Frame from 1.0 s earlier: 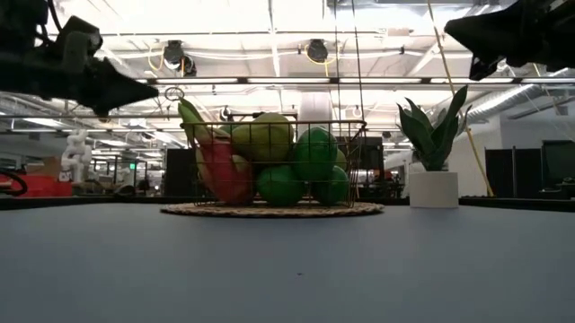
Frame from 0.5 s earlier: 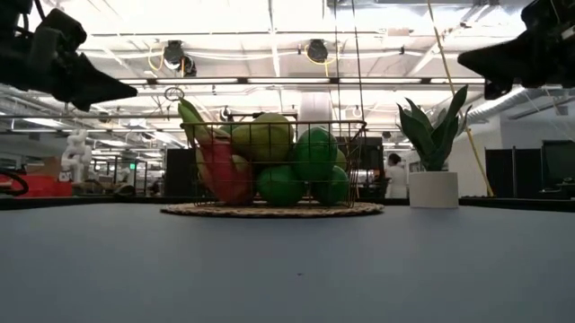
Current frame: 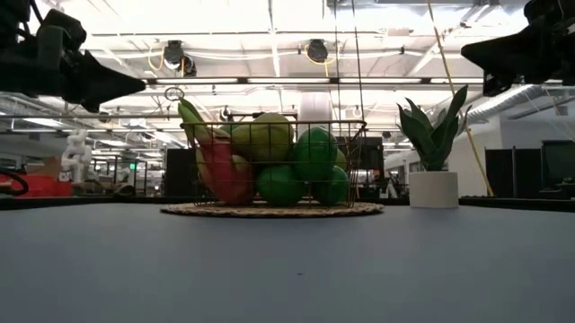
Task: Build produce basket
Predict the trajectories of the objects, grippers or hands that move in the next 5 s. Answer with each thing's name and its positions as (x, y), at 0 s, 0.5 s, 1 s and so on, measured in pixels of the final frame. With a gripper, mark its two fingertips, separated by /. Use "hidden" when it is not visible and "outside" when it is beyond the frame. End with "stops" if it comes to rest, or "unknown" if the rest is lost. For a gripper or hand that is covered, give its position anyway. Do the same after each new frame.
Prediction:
robot's left gripper: (145, 85)/(145, 84) (147, 92)/(146, 91) stops
robot's right gripper: (468, 75)/(468, 75) (469, 80)/(469, 80) (463, 86)/(463, 86) stops

